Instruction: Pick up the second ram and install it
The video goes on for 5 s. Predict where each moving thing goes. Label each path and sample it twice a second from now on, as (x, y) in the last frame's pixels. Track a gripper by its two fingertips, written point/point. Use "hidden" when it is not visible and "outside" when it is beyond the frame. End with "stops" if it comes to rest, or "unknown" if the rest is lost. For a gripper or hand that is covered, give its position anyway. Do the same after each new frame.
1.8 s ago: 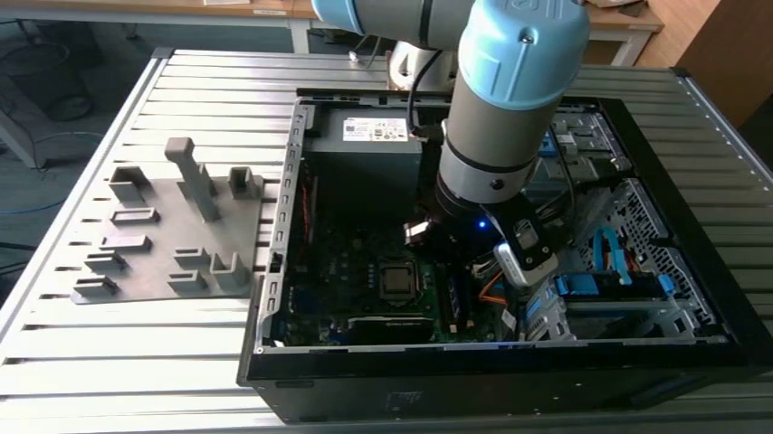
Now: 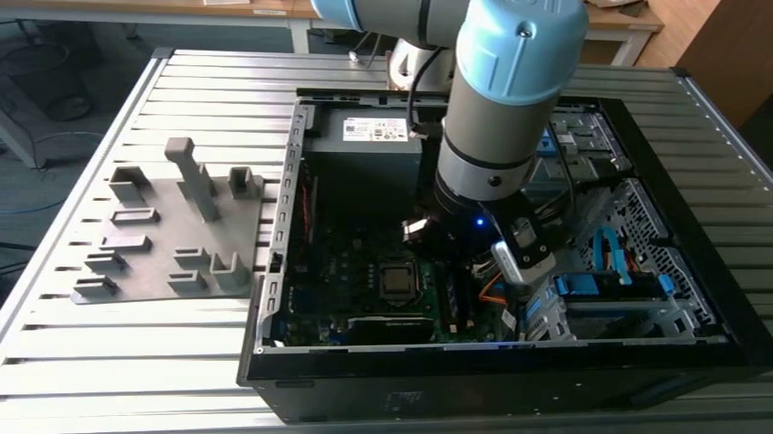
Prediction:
gripper: (450, 271)/(447, 271) (450, 271)/(447, 271) (450, 272)/(447, 272) (449, 273)/(446, 273) (449, 274)/(446, 274) (449, 274)/(445, 274) (451, 274)/(443, 274) (453, 268)/(445, 268) (456, 258)/(448, 258) (455, 248)/(454, 248) (455, 247)/(454, 247)

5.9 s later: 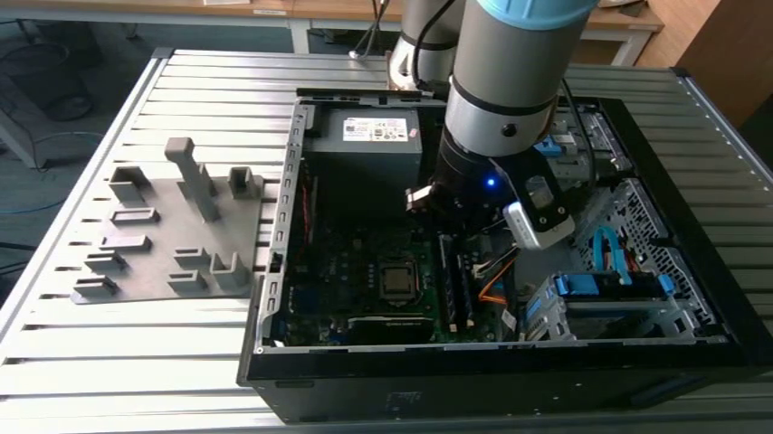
gripper: (455, 247)/(455, 247) (454, 247)/(453, 247) (451, 244)/(451, 244) (448, 236)/(448, 236) (445, 231)/(445, 231) (444, 236)/(444, 236) (443, 238)/(443, 238) (445, 235)/(445, 235) (446, 245)/(446, 245) (448, 257)/(448, 257) (449, 270)/(449, 270)

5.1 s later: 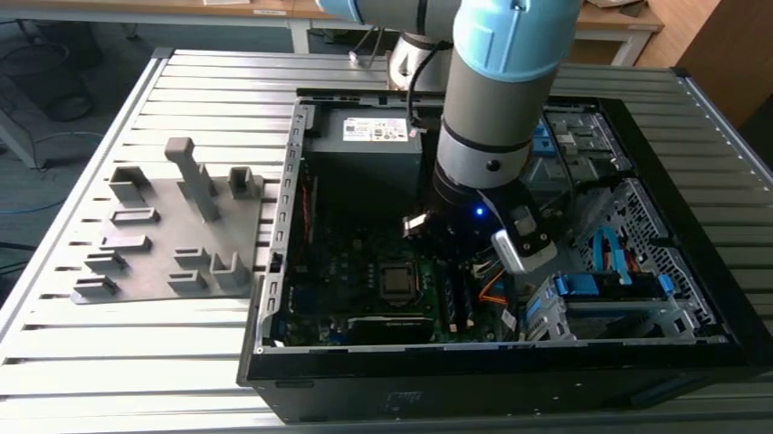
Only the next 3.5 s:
gripper: (450, 273)/(450, 273) (452, 288)/(452, 288) (452, 294)/(452, 294) (452, 295)/(452, 295) (454, 291)/(454, 291) (453, 279)/(453, 279) (453, 268)/(453, 268) (455, 261)/(455, 261)

